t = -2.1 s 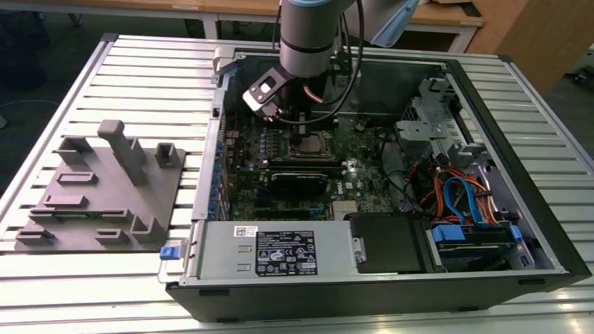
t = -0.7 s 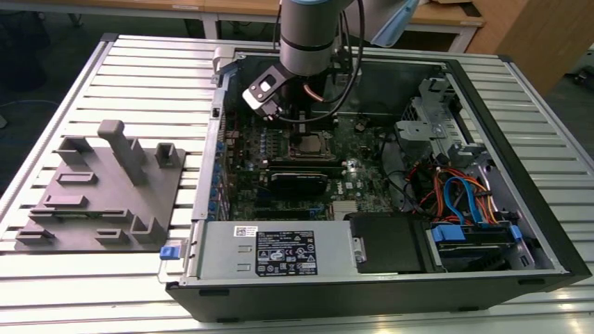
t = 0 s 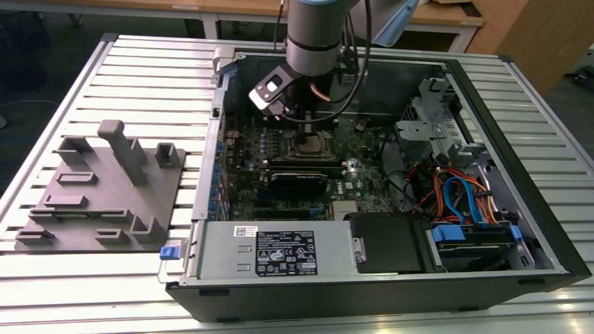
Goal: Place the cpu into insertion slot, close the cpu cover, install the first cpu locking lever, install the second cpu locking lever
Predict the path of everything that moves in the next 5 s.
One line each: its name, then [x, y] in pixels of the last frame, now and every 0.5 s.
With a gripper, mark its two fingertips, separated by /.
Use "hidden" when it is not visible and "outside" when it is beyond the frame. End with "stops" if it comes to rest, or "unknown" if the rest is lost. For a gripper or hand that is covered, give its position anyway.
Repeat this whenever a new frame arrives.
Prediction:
gripper: [301, 147]/[301, 147] [310, 147]/[310, 147] [312, 147]/[312, 147] [312, 147]/[312, 147] [312, 147]/[312, 147] [312, 146]/[312, 146] [312, 145]/[312, 145] stops

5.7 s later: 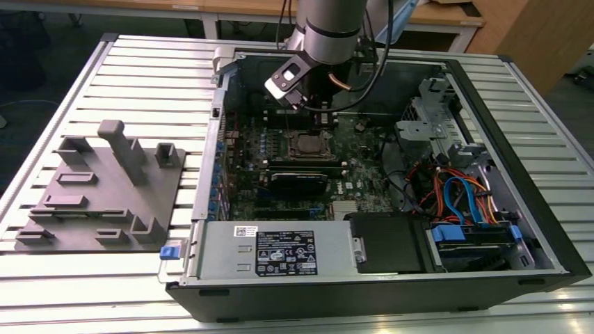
gripper: [313, 140]/[313, 140] [313, 140]/[313, 140] [313, 138]/[313, 138] [314, 137]/[314, 137] [314, 135]/[314, 135] [314, 133]/[314, 133] [315, 130]/[315, 130] [315, 128]/[315, 128] stops

